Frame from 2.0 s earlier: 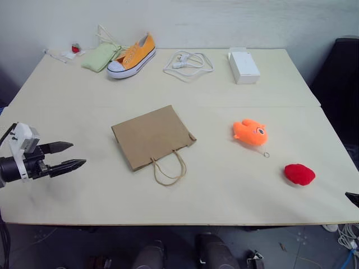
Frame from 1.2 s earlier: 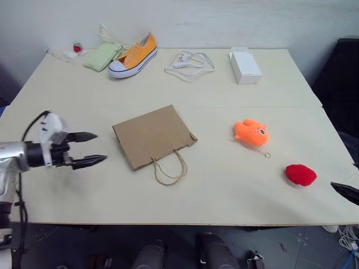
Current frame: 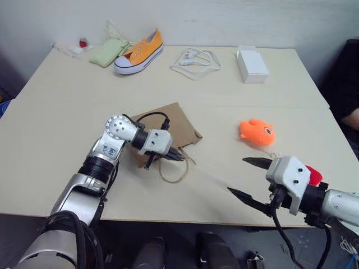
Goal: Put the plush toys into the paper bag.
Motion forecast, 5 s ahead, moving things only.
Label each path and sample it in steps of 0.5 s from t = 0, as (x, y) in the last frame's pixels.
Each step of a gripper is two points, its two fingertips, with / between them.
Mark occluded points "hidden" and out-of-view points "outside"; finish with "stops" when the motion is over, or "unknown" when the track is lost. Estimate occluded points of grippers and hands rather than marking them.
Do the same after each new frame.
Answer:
brown paper bag: (160, 134) (164, 133) (165, 140) (165, 139) (164, 137) (167, 140) (171, 143) (173, 139) (174, 139) (174, 139) (171, 137)
orange plush toy: (257, 132) (254, 130) (251, 129) (247, 128) (243, 126) (244, 127) (244, 127) (244, 127) (243, 127) (246, 114) (213, 136)
red plush toy: (306, 176) (302, 173) (301, 172) (296, 169) (293, 166) (294, 167) (294, 167) hidden hidden hidden hidden
left gripper: (185, 159)/(183, 160) (190, 117)/(190, 119) (195, 110)/(194, 113) (202, 114)/(202, 117) (208, 116)/(208, 119) (204, 108)/(204, 111) (200, 101)/(200, 104) (200, 98)/(200, 101) (198, 99)/(198, 102) (196, 99)/(196, 101) (195, 95)/(195, 98)
right gripper: (227, 187)/(242, 159) (211, 151)/(213, 147) (177, 143)/(179, 141) (166, 144)/(168, 140) (156, 145)/(158, 140) (163, 149)/(165, 145) (170, 153)/(171, 150) (196, 145)/(201, 141) (222, 135)/(233, 128) (242, 119)/(252, 114) (214, 146)/(221, 138)

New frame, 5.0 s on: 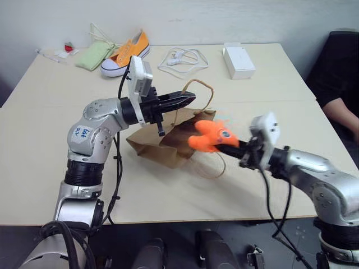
brown paper bag: (171, 137) (163, 135) (152, 128) (142, 120) (168, 136) (172, 133) (179, 137) (179, 139) (178, 139) (174, 136) (173, 136)
orange plush toy: (213, 136) (181, 127) hidden hidden (167, 142) (166, 139) (176, 145) (175, 147) (174, 147) (176, 144) (181, 141)
red plush toy: hidden (298, 168) (295, 167) (294, 166) (293, 166) (296, 168) hidden (293, 164) (281, 149) (187, 122) (188, 120)
left gripper: (195, 95)/(195, 98) (199, 94)/(199, 97) (196, 89)/(196, 92) (191, 85)/(191, 88) (205, 94)/(205, 96) (196, 91)/(196, 94) (194, 92)/(194, 95) (194, 91)/(194, 94) (194, 90)/(194, 93) (199, 95)/(199, 98) (195, 92)/(195, 95)
right gripper: (214, 146)/(221, 138) (173, 133)/(179, 123) (155, 128)/(161, 119) (140, 123)/(145, 114) (158, 147)/(165, 131) (175, 147)/(185, 125) (251, 159)/(267, 147) (290, 167)/(301, 162) (278, 152)/(287, 147) (185, 124)/(193, 118) (180, 121)/(197, 114)

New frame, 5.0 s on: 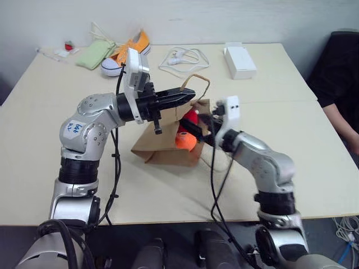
brown paper bag: (173, 136) (170, 133) (167, 130) (165, 128) (166, 128) (164, 128) (165, 127) (199, 121) (206, 119) (199, 126) (198, 127)
orange plush toy: (181, 141) (176, 140) (170, 139) (167, 139) (169, 139) (168, 139) (168, 138) (199, 127) (204, 122) (197, 128) (195, 131)
red plush toy: (188, 120) (186, 121) (183, 122) (182, 124) (184, 123) (182, 123) (183, 123) (206, 113) (217, 107) (207, 113) (206, 115)
left gripper: (195, 92)/(195, 95) (190, 83)/(190, 86) (185, 75)/(185, 77) (181, 68)/(181, 71) (182, 68)/(182, 71) (181, 68)/(181, 71) (181, 68)/(181, 71) (193, 66)/(194, 69) (195, 69)/(195, 72) (187, 88)/(191, 99) (177, 111)/(187, 131)
right gripper: (180, 121)/(197, 114) (189, 135)/(201, 130) (199, 149)/(205, 146) (208, 160)/(209, 158) (210, 173)/(211, 172) (192, 165)/(195, 164) (194, 163)/(196, 161) (248, 104)/(250, 101) (242, 78)/(245, 76) (233, 107)/(235, 104) (224, 133)/(225, 131)

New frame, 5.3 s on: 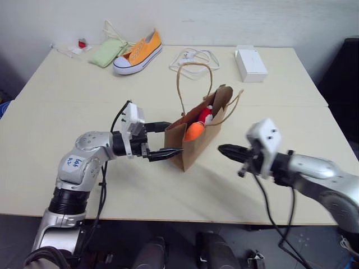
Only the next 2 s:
brown paper bag: (197, 128) (198, 124) (203, 127) (209, 136) (216, 146)
orange plush toy: (194, 133) (191, 126) hidden hidden hidden
left gripper: (172, 124)/(184, 150) (179, 125)/(189, 140) (174, 126)/(181, 138) (163, 126)/(166, 142) (151, 127)/(150, 146)
right gripper: (218, 149)/(219, 146) (200, 146)/(201, 144) (221, 153)/(226, 145) (262, 166)/(274, 150) (303, 180)/(322, 154)

